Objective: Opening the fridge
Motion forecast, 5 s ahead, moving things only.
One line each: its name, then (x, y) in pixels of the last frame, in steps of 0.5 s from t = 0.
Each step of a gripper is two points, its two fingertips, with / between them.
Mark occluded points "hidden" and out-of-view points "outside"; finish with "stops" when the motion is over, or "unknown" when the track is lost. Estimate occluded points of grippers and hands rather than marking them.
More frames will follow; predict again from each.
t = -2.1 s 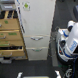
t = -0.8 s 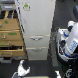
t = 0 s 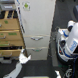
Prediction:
white fridge door: (36, 16) (36, 16) (36, 16) (36, 16) (36, 16) (36, 16) (36, 16) (36, 16) (36, 16) (35, 18) (36, 22)
robot's right gripper: (25, 50)/(30, 54) (25, 43)/(30, 46) (22, 35)/(28, 36) (22, 31)/(27, 31) (20, 29)/(26, 29) (18, 24)/(24, 24) (19, 22)/(24, 22) (20, 22)/(22, 22) (20, 23)/(22, 23) (20, 28)/(21, 28) (14, 45)/(14, 45)

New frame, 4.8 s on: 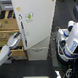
white fridge door: (34, 20) (38, 25) (45, 29) (56, 31) (61, 31) (65, 29) (67, 25) (67, 26) (66, 27) (66, 27) (66, 28)
robot's right gripper: (17, 34)/(18, 34) (7, 53)/(8, 57) (12, 43)/(15, 47) (24, 36)/(29, 40) (42, 30)/(47, 35) (62, 38)/(67, 48) (76, 46)/outside (77, 51)/outside (45, 50)/(48, 61) (23, 56)/(26, 63) (15, 65)/(20, 69)

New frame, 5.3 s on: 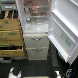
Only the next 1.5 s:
robot's right gripper: (14, 67)/(19, 71) (15, 62)/(20, 65) (16, 60)/(21, 63) (16, 60)/(21, 63)

